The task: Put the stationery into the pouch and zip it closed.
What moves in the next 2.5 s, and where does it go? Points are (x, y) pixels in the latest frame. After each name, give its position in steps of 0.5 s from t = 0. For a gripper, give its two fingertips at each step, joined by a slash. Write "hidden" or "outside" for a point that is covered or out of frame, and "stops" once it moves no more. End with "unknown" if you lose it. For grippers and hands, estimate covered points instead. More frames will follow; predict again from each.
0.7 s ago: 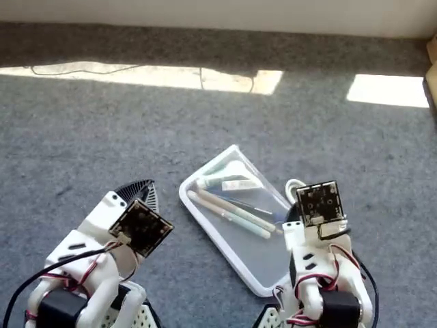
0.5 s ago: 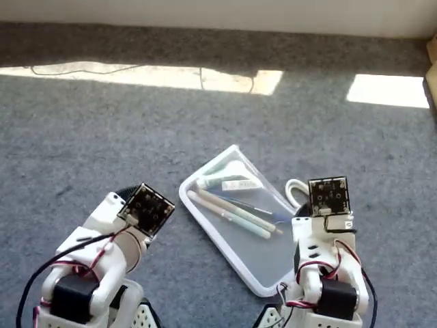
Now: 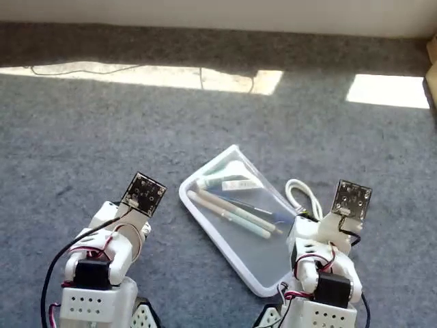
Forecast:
left gripper: (135, 210)/(137, 212) (137, 214)/(139, 215) (135, 224)/(137, 225) stops

